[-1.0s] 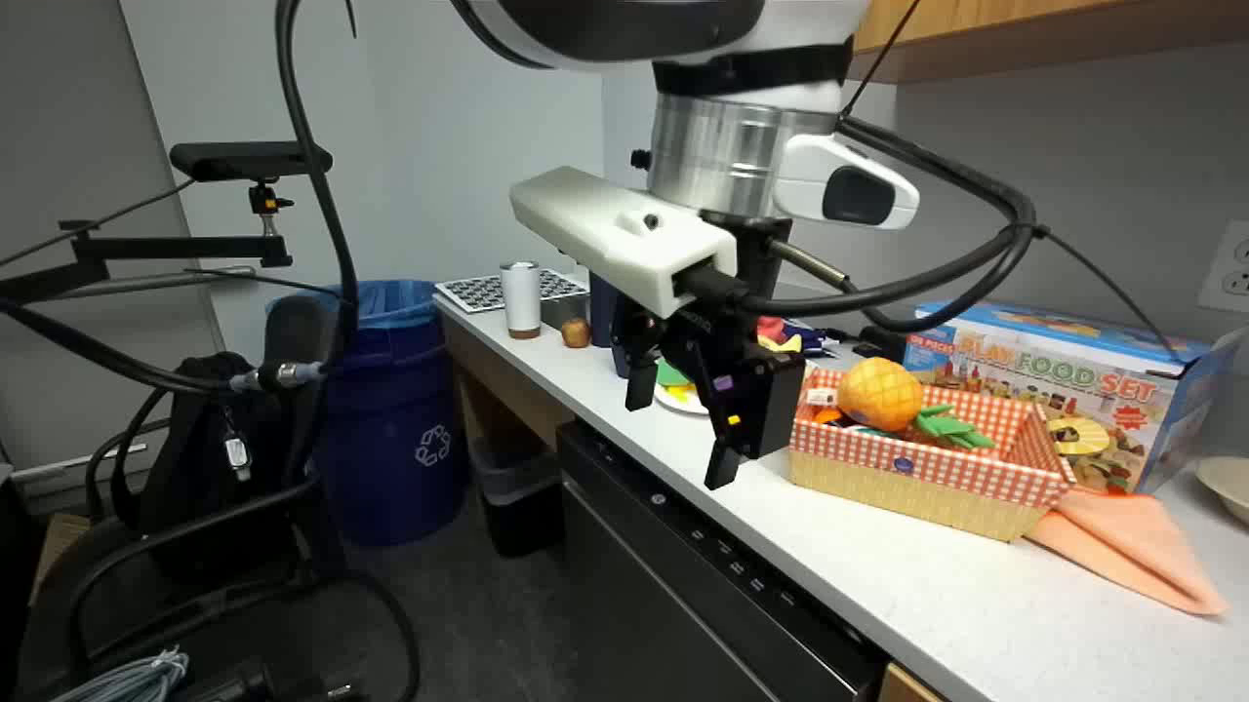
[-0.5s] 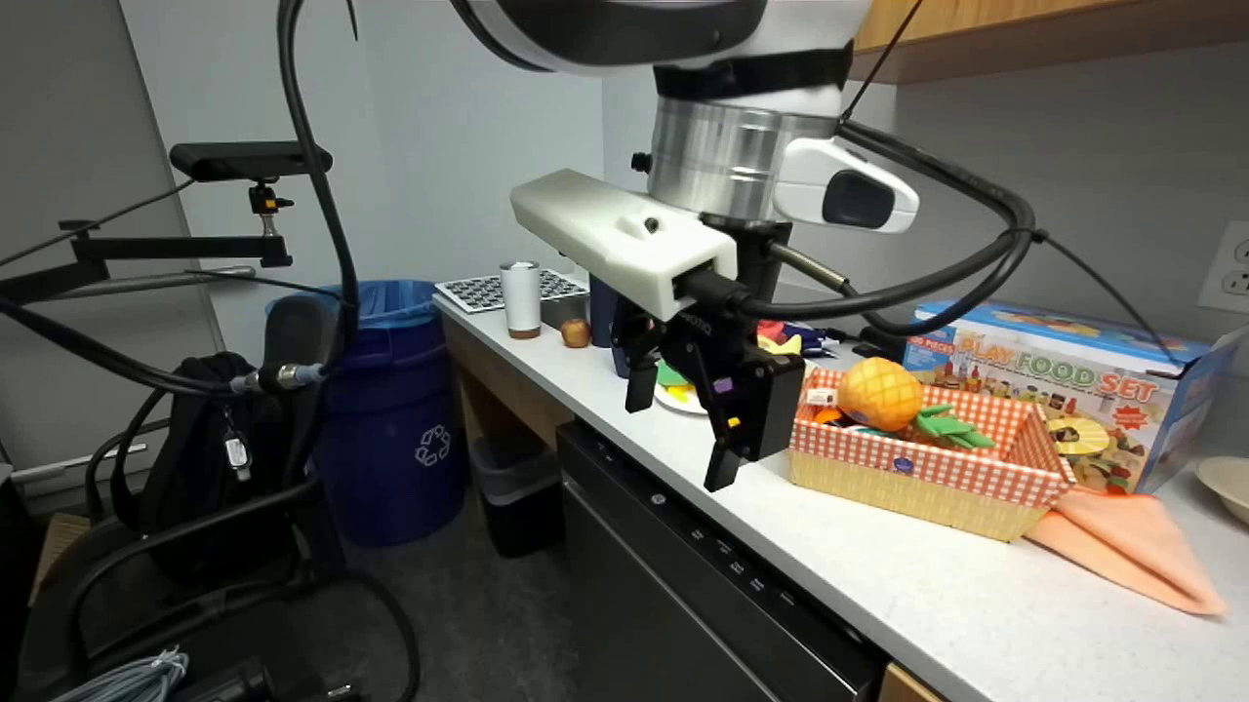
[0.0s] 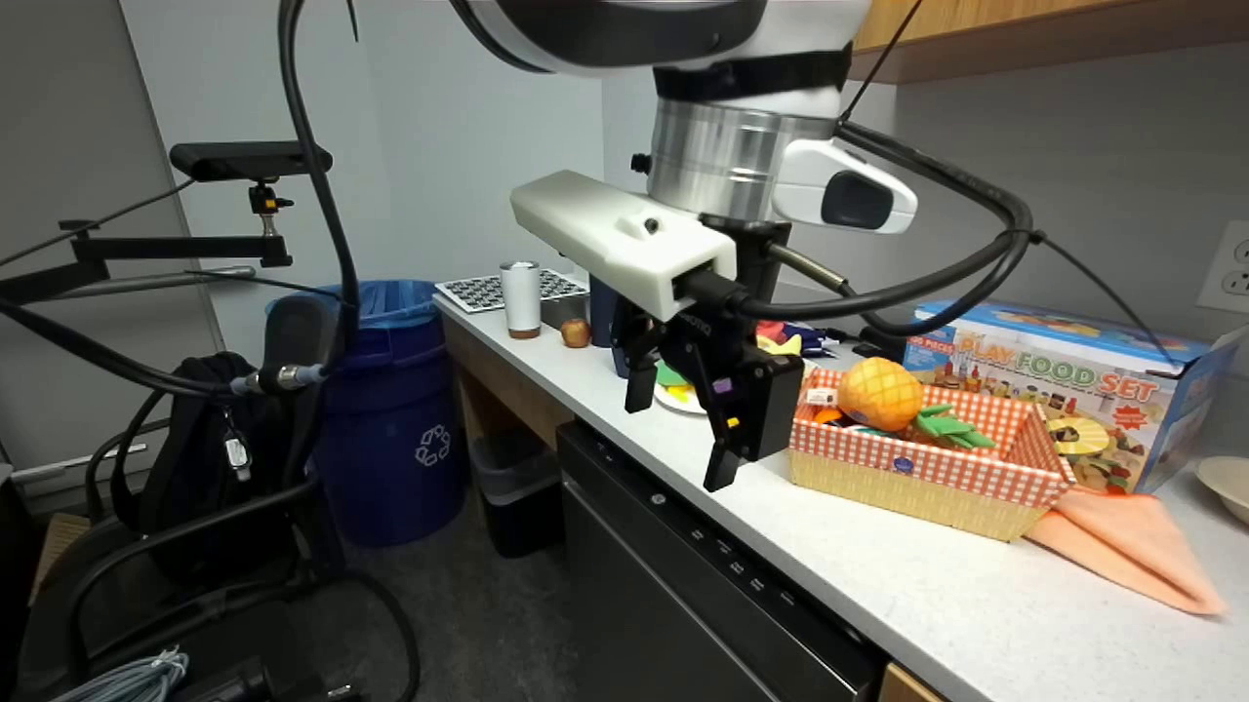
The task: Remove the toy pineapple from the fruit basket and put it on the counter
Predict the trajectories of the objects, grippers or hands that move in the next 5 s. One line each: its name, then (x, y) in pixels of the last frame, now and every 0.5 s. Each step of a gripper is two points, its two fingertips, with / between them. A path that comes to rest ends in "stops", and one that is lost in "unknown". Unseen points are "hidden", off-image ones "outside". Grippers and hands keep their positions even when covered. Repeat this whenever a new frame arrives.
plush toy pineapple: (898, 402) (898, 402) (898, 402) (898, 402) (898, 402) (898, 402) (898, 402) (898, 402) (898, 402) (896, 408) (936, 371)
gripper: (717, 483)/(641, 414) (716, 472)/(644, 414) (720, 473)/(647, 416) (753, 451)/(677, 401) (799, 396)/(721, 362) (860, 370)/(786, 340) (881, 389)/(816, 357) (912, 391)/(847, 360) (908, 411)/(845, 378) (883, 439)/(848, 418) (909, 391)/(906, 390)

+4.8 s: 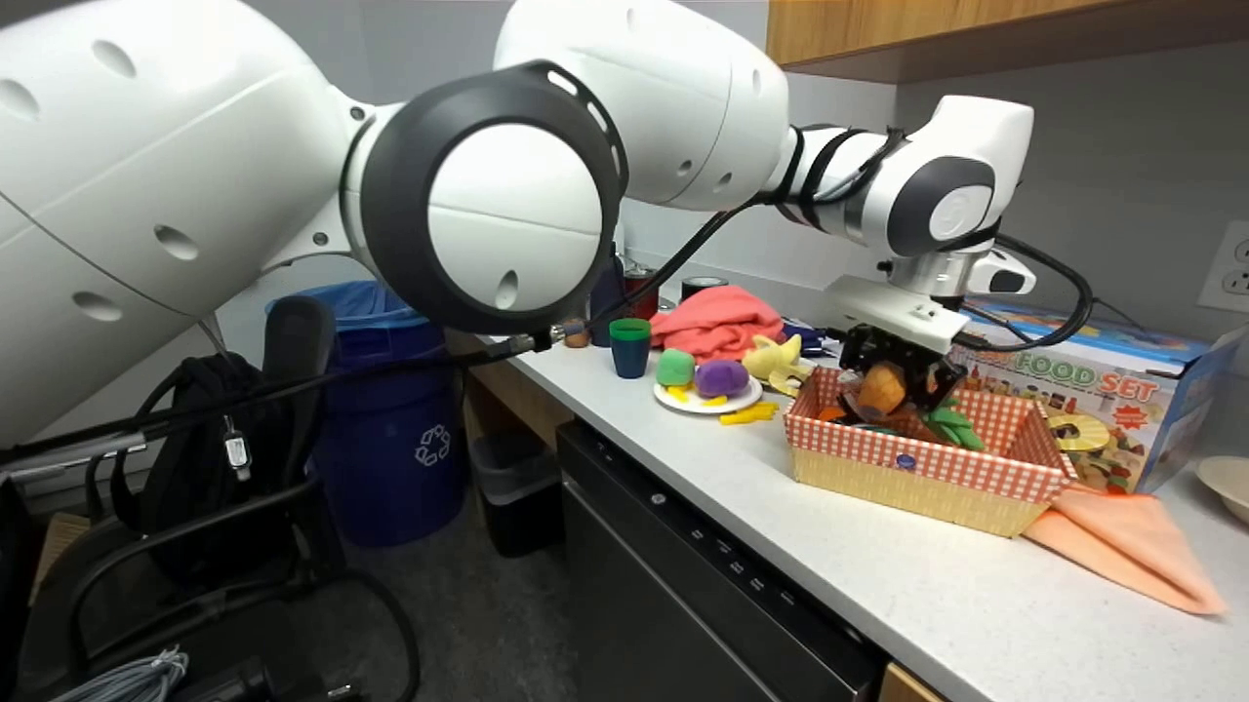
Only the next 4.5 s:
plush toy pineapple: (904, 398) (986, 330) hidden hidden hidden hidden hidden (1243, 688) stops
gripper: (892, 418)/(875, 408) (962, 351)/(962, 351) (1115, 341)/(1115, 341) outside outside outside outside outside/(1247, 675) outside outside

